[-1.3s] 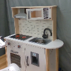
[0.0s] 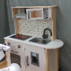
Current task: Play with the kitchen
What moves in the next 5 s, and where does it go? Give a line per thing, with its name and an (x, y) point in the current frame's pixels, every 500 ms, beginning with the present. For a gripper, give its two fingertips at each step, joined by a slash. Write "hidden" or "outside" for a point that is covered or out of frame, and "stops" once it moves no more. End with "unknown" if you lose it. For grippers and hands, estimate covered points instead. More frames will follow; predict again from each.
gripper: (6, 44)/(10, 46) (7, 44)/(11, 45) (6, 43)/(11, 44) (7, 43)/(11, 44) (9, 43)/(9, 43) stops

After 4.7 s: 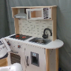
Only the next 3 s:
gripper: (9, 43)/(9, 43) (9, 43)/(9, 43) (9, 43)/(9, 43) (8, 42)/(9, 45) (4, 42)/(7, 48) (5, 42)/(8, 47) (5, 42)/(9, 47)

